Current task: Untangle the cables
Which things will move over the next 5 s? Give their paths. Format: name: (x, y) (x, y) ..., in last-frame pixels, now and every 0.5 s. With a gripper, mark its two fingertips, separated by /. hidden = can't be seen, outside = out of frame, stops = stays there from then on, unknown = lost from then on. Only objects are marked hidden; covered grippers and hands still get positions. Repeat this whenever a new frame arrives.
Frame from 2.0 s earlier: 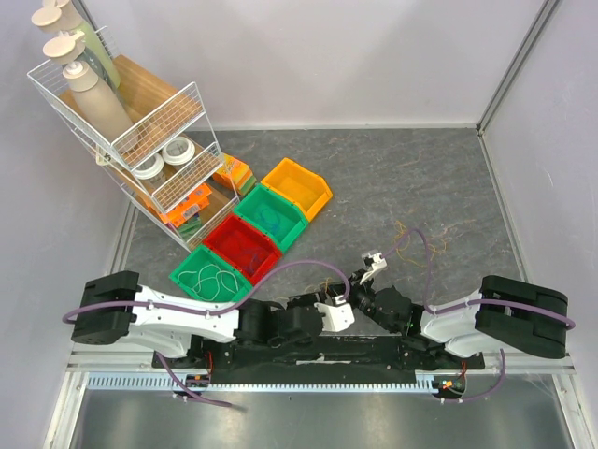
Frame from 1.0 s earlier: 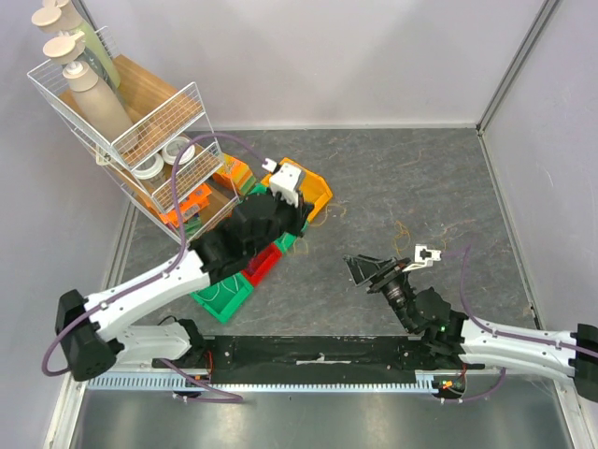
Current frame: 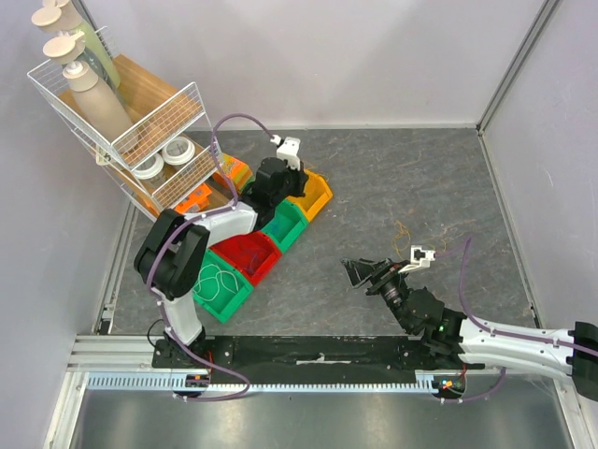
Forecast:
thin yellow cable: (417, 244) (417, 244) (417, 244) (417, 244) (417, 244) (417, 244) (397, 235) (344, 251) (327, 266) (326, 274) (328, 274)
robot's left gripper: (308, 176)/(308, 176) (293, 178)/(293, 178) (287, 180)/(295, 181) (283, 190)/(301, 189) (281, 275)/(294, 282) (274, 292)/(289, 297) (281, 294)/(296, 298) (280, 293)/(294, 298) (279, 292)/(292, 293) (294, 282)/(303, 281) (300, 275)/(315, 275)
robot's right gripper: (343, 259)/(358, 260) (342, 259)/(358, 260) (341, 260)/(357, 261) (337, 268)/(357, 269) (332, 274)/(356, 274) (419, 217)/(440, 237) (409, 238)/(422, 246) (351, 241)/(351, 241) (313, 272)/(313, 272) (332, 263)/(332, 263) (333, 264)/(333, 264)

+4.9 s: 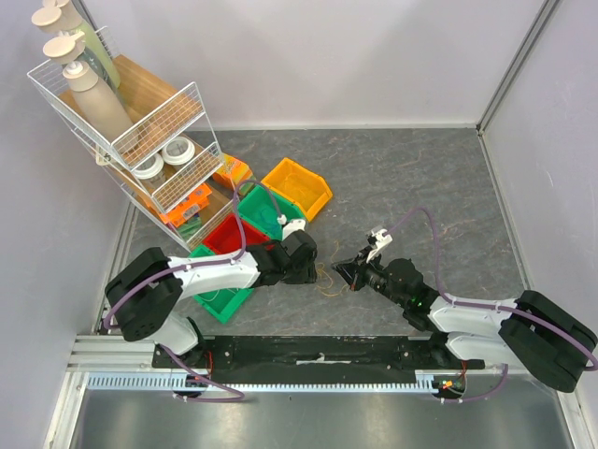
thin yellow cable: (328, 274) (330, 274) (327, 271) (323, 267) (303, 269) (277, 273) (287, 278) (311, 285) (319, 289) (320, 288) (316, 292)
robot's left gripper: (300, 276)/(315, 276) (307, 270)/(327, 270) (317, 269)/(322, 269) (299, 259)/(299, 259) (226, 263)/(226, 263) (206, 268)/(206, 268) (247, 268)/(247, 268) (281, 292)/(281, 292) (295, 290)/(295, 290) (296, 289)/(296, 289) (304, 281)/(304, 281)
robot's right gripper: (333, 264)/(333, 264) (333, 264)/(333, 264) (333, 264)/(333, 264) (344, 256)/(344, 256) (378, 250)/(378, 250) (371, 250)/(371, 250) (337, 264)/(359, 258) (339, 260)/(361, 254) (333, 258)/(353, 255) (324, 263)/(333, 260) (320, 266)/(320, 266)

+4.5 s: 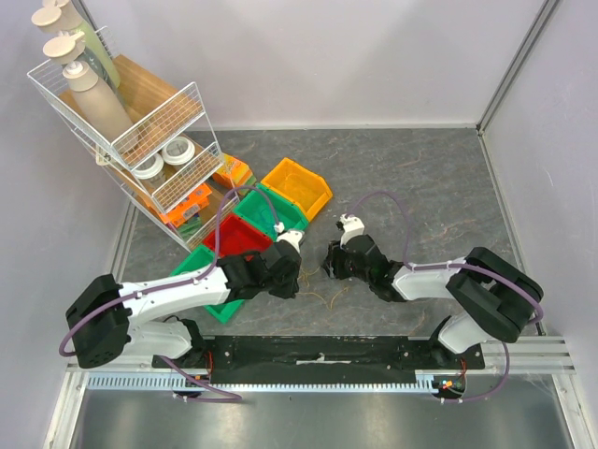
thin yellow cable: (320, 288) (315, 292) (311, 296) (307, 300) (303, 304) (300, 309) (298, 318) (305, 305) (310, 297) (310, 301) (308, 311)
robot's left gripper: (297, 289)/(297, 289) (304, 280)/(304, 280) (302, 269)/(308, 271) (303, 264)/(313, 269) (307, 272)/(307, 272) (306, 276)/(306, 276) (305, 278)/(305, 278) (312, 292)/(312, 292) (328, 293)/(328, 293) (329, 298)/(330, 300) (329, 301)/(334, 305)
robot's right gripper: (323, 264)/(332, 261) (319, 266)/(319, 266) (316, 271)/(316, 271) (313, 271)/(313, 271) (315, 273)/(315, 273) (318, 285)/(333, 281) (311, 323)/(321, 320) (324, 285)/(324, 285) (330, 279)/(330, 279) stops

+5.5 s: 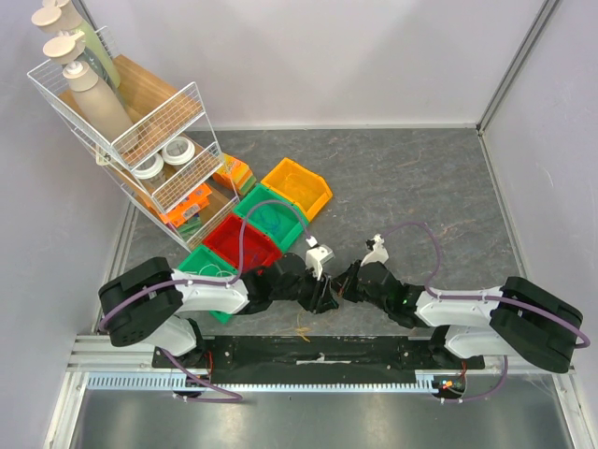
thin yellow cable: (306, 320) (297, 312) (301, 307) (305, 307) (303, 308) (302, 309) (301, 304) (308, 289) (305, 202) (303, 183) (300, 186)
robot's left gripper: (332, 299)/(338, 305) (331, 299)/(338, 305) (323, 288)/(338, 302) (303, 277)/(324, 288) (323, 288)/(337, 300) (335, 299)/(341, 305) (332, 295)/(332, 295) (323, 275)/(323, 275) (316, 190)/(316, 190) (312, 150)/(312, 150) (308, 174)/(308, 174)
robot's right gripper: (328, 283)/(328, 283) (328, 282)/(328, 282) (330, 283)/(330, 283) (331, 282)/(331, 282) (331, 283)/(331, 283) (331, 283)/(331, 283) (333, 279)/(349, 279) (337, 289)/(352, 287) (344, 283)/(359, 284) (343, 275)/(357, 274) (342, 275)/(357, 275)

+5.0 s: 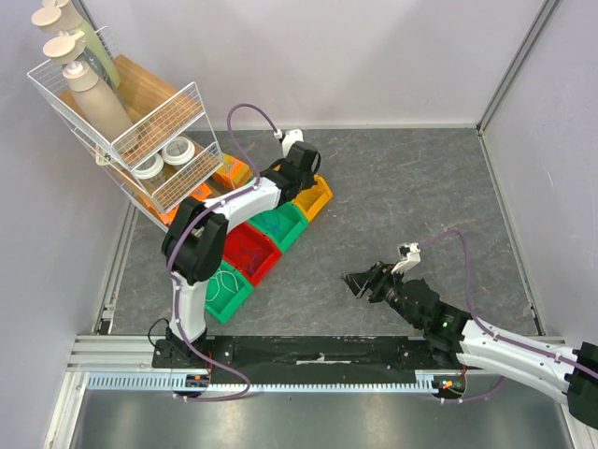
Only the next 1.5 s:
robot's left gripper: (306, 178)/(306, 178) (291, 186)/(293, 185) (288, 180)/(306, 174) (294, 245)/(310, 245)

